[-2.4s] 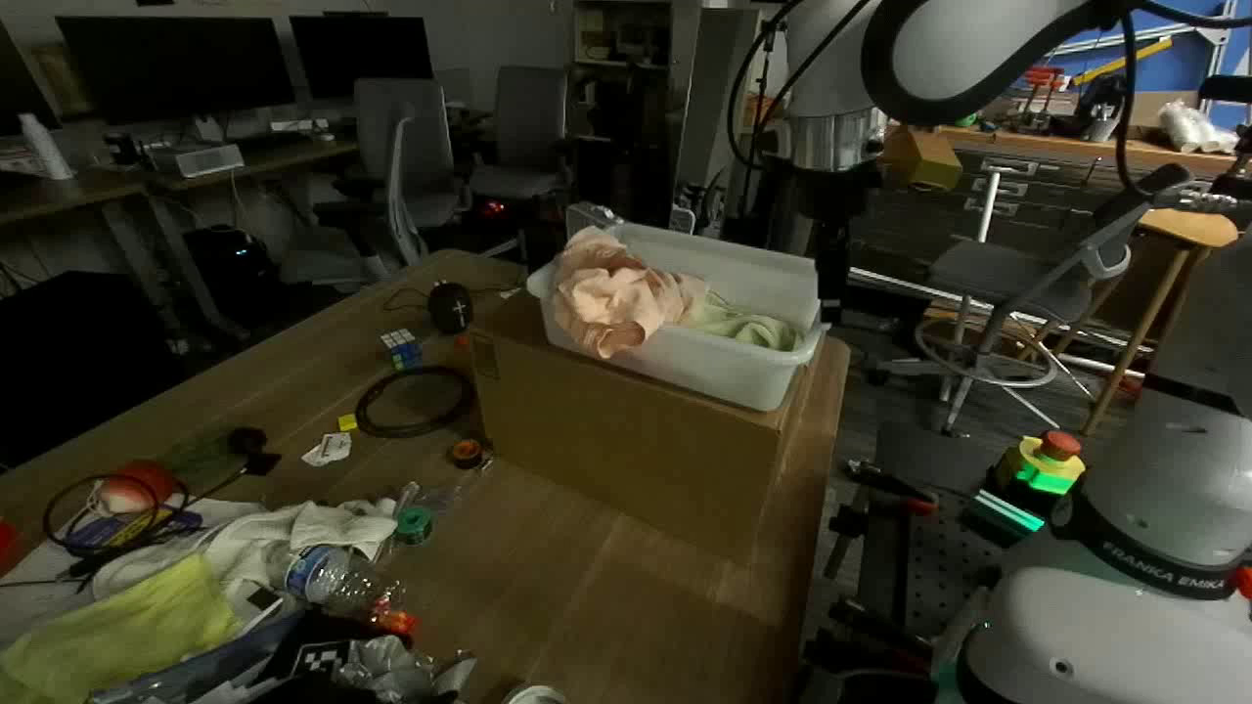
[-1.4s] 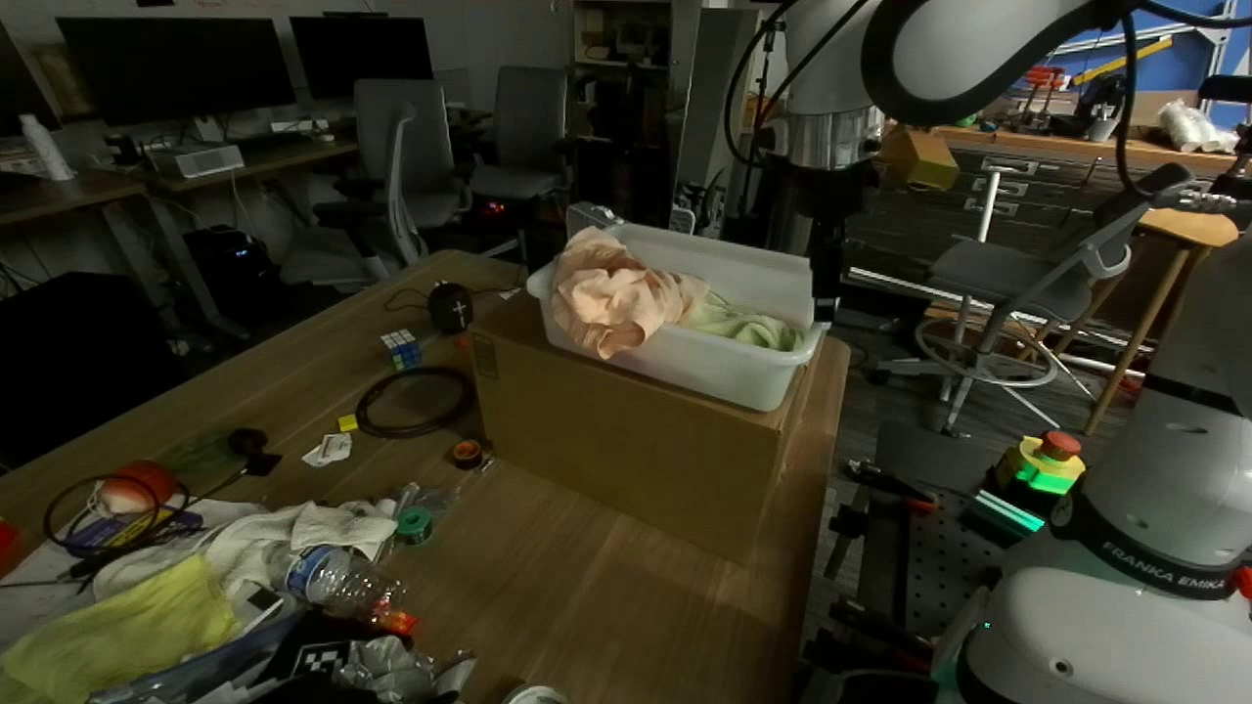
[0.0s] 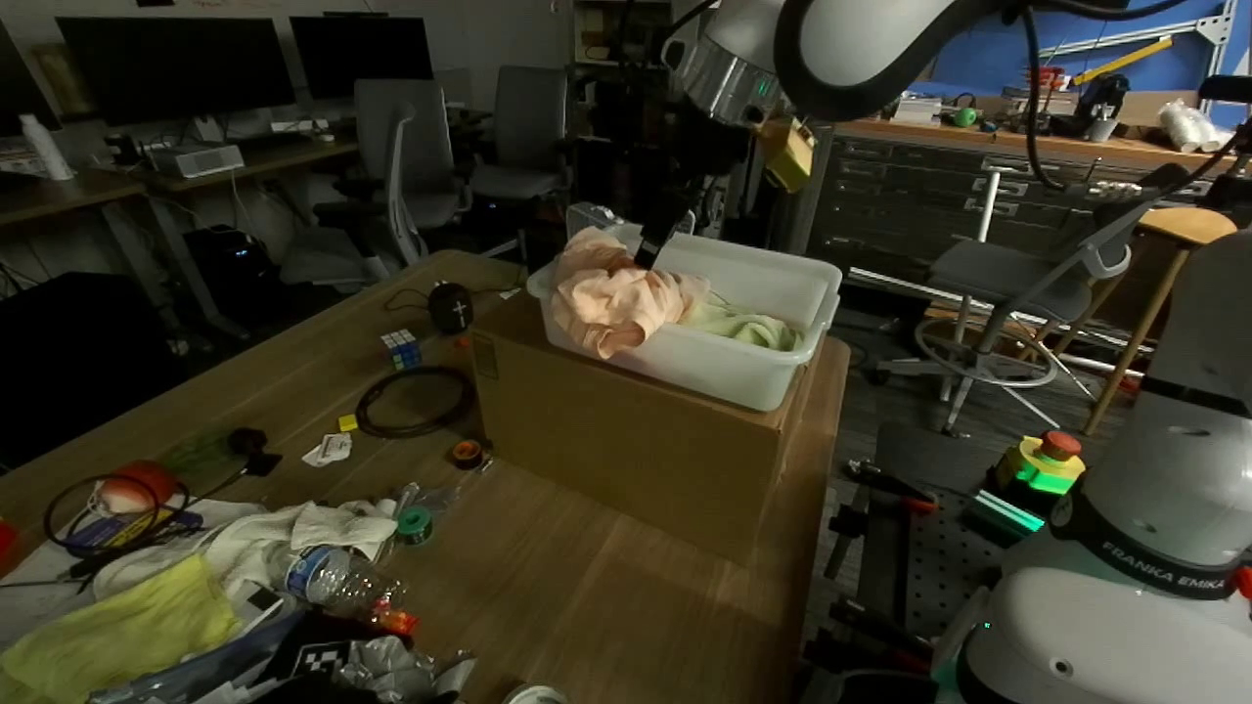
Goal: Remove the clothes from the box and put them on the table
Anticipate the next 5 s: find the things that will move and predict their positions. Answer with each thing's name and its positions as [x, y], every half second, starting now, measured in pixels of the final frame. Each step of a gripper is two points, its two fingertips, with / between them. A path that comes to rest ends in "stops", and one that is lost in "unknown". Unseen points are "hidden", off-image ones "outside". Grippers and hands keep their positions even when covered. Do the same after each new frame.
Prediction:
peach cloth: [618, 295] [618, 295] [616, 297] [616, 296] [618, 291] [620, 287] [613, 256] [611, 236] [614, 239] [634, 335] [614, 557]
gripper: [661, 235]/[642, 265] [641, 254]/[618, 285] [636, 262]/[613, 291] [629, 276]/[620, 288] [629, 281]/[627, 284] [625, 246]/[623, 248] [609, 192]/[607, 194] [606, 156]/[603, 159] [607, 138]/[605, 142] [626, 215]/[625, 222] [621, 280]/[625, 309]

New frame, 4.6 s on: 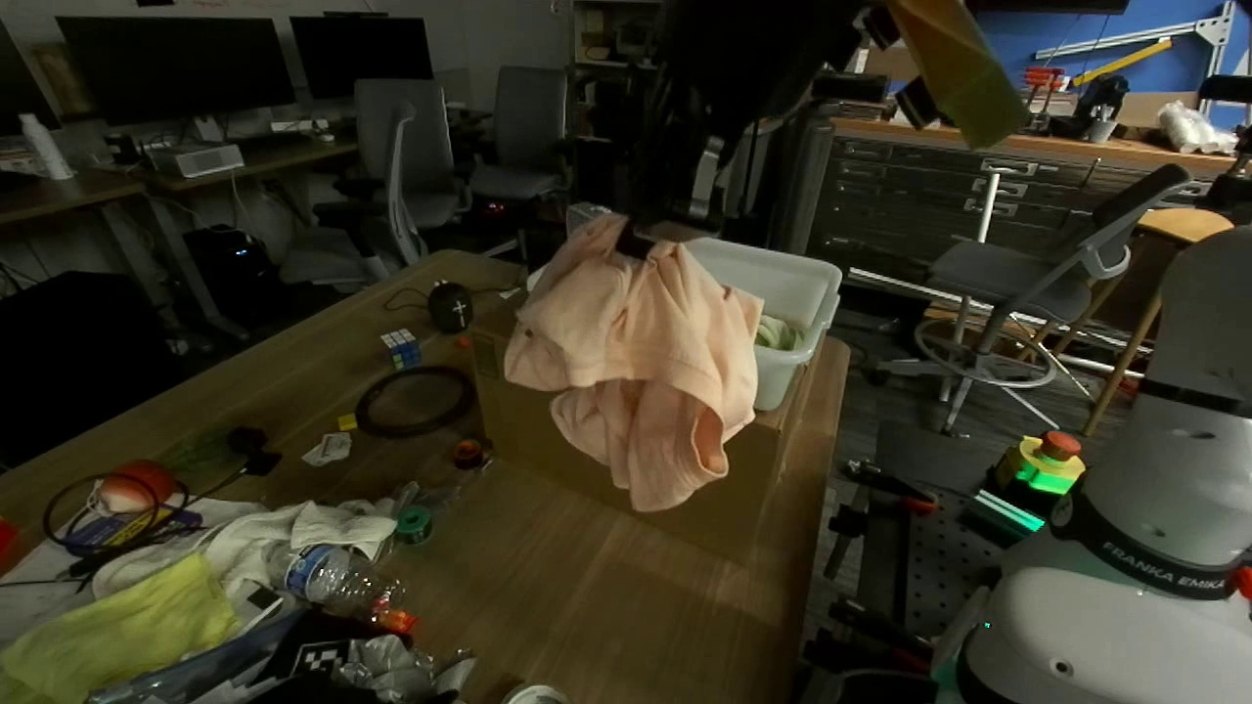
peach cloth: [638, 354] [610, 593] [610, 624] stops
gripper: [627, 237]/[627, 244] [619, 275]/[624, 317] [623, 211]/[630, 289] [669, 206]/[663, 269] [716, 231]/[699, 279] [718, 239]/[692, 274] [709, 265]/[678, 291] [706, 293]/[675, 319] [704, 307]/[674, 334] [705, 314]/[679, 336] [695, 326]/[687, 333]

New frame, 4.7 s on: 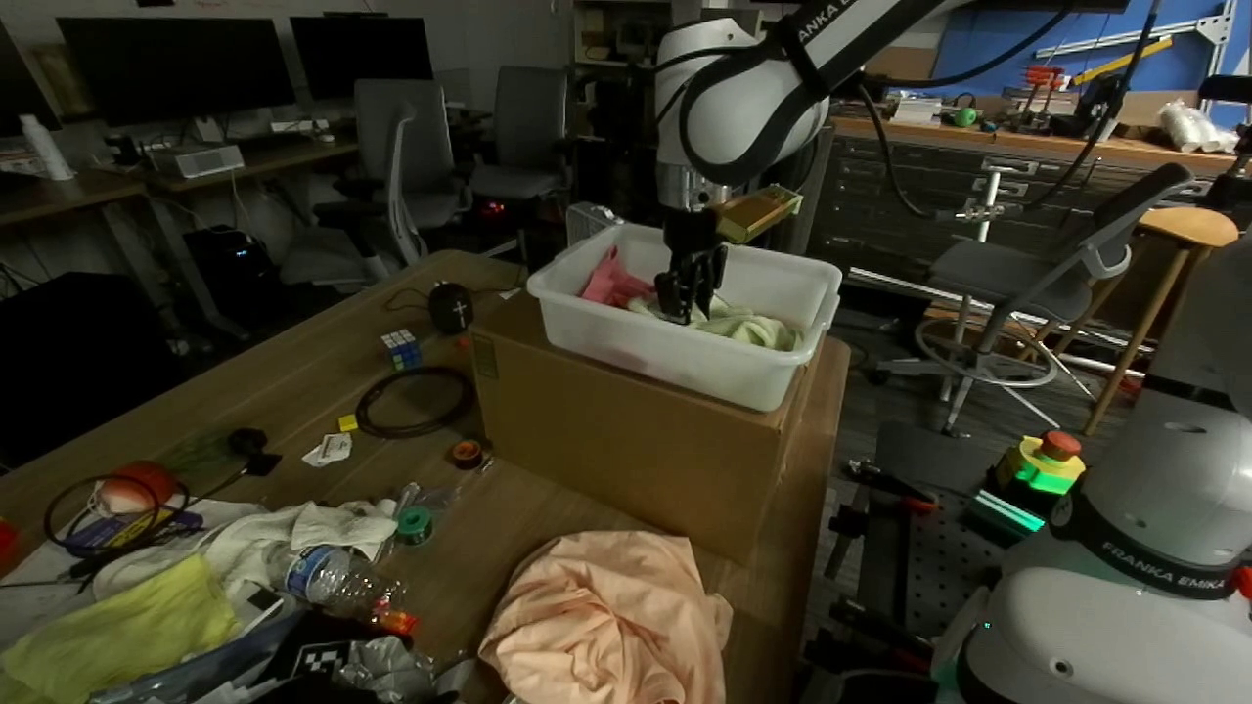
light green cloth: [718, 323] [717, 313] [715, 303] [714, 285] [712, 234] [706, 207] [683, 238] [651, 309] [637, 379] [617, 469] [597, 559]
gripper: [700, 320]/[682, 335] [692, 328]/[690, 330] [695, 309]/[692, 311] [703, 248]/[701, 251] [708, 172]/[706, 175] [716, 128]/[713, 131] [679, 172]/[677, 177] [653, 262]/[654, 271] [619, 322]/[621, 331] [560, 352]/[562, 362] [552, 298]/[560, 353]

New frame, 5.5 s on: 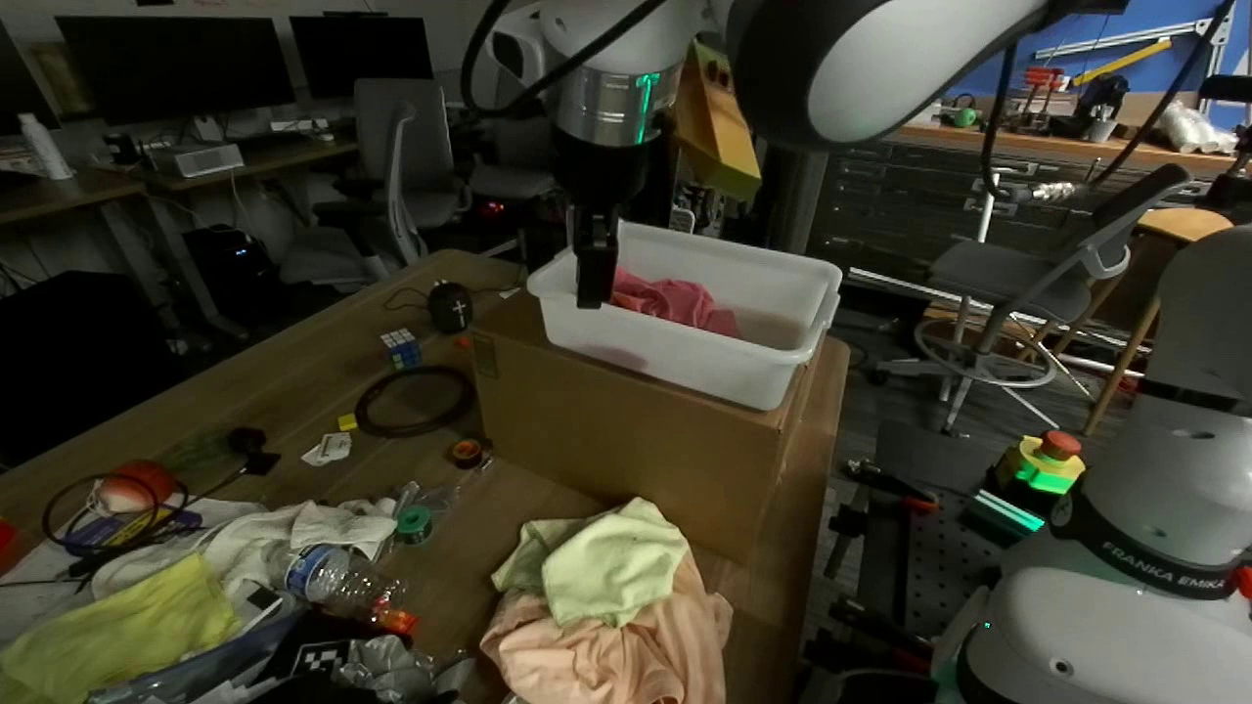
gripper: [584, 229]/[586, 300] [638, 187]/[627, 242] [667, 197]/[647, 240] [669, 232]/[649, 263] [661, 260]/[639, 286] [655, 278]/[632, 304] [661, 296]/[637, 319] [663, 307]/[638, 328] [663, 311]/[640, 332] [655, 318]/[647, 328] [663, 317]/[659, 322]

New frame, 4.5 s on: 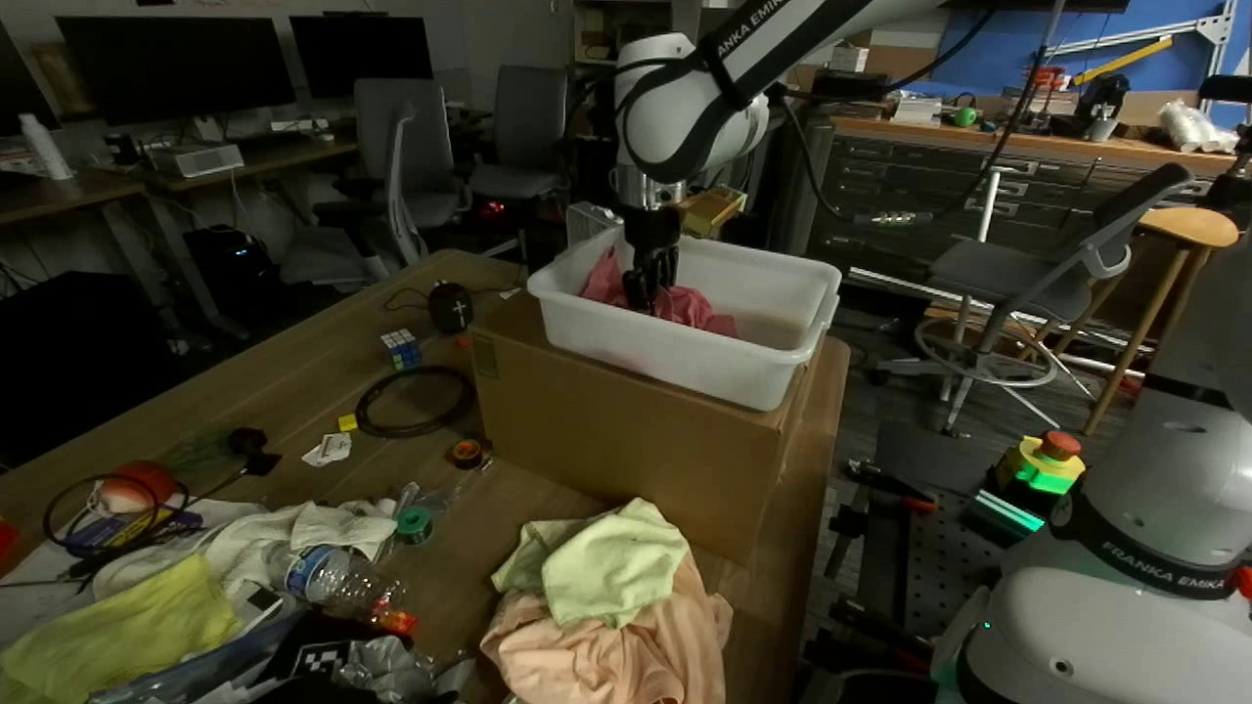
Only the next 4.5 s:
pink cloth: [651, 301] [656, 280] [661, 259] [653, 234] [630, 232] [593, 302] [583, 392] [574, 482] [565, 573] [565, 573]
gripper: [656, 318]/[647, 328] [662, 318]/[657, 323] [675, 252]/[671, 258] [680, 180]/[676, 186] [651, 178]/[648, 188] [608, 245]/[608, 258] [588, 261]/[598, 309] [622, 240]/[639, 309] [704, 222]/[718, 285] [737, 225]/[739, 278]

